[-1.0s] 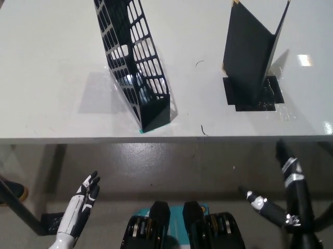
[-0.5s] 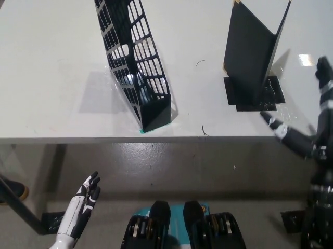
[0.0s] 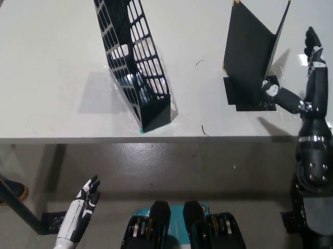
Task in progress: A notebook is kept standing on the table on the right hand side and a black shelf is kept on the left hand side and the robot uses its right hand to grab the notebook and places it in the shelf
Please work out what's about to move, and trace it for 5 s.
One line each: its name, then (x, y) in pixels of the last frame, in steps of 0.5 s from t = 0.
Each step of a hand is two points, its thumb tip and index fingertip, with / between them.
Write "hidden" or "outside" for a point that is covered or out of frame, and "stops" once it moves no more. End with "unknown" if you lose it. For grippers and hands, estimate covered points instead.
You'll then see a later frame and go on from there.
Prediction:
black notebook: (253, 52) (253, 52) (255, 44) (265, 38) (270, 28) (237, 15) (181, 3) (159, 8) (152, 18) (140, 34) (136, 56)
left robot hand: (99, 192)/(97, 175) (98, 195)/(96, 179) (99, 197)/(97, 181) (100, 199)/(98, 183) (100, 200)/(98, 184) (100, 201)/(98, 184) (101, 202)/(98, 185) (102, 203)/(100, 186) (106, 206)/(104, 188) (107, 207)/(106, 189) (109, 206)/(108, 187)
right robot hand: (262, 83)/(311, 27) (232, 77)/(281, 36) (251, 30)/(288, 17) (268, 7)/(303, 5) (278, 2)/(318, 0) (271, 0)/(314, 0) outside outside outside (121, 0)/(148, 0) (88, 0)/(136, 0)

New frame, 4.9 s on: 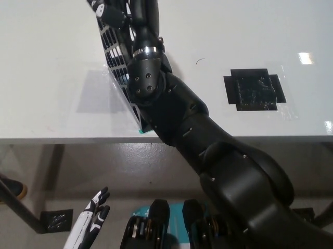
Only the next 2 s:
right robot hand: (87, 0)/(134, 0) (106, 0)/(156, 0) (175, 15)/(226, 3) (223, 102)/(278, 43) (235, 209)/(281, 157)

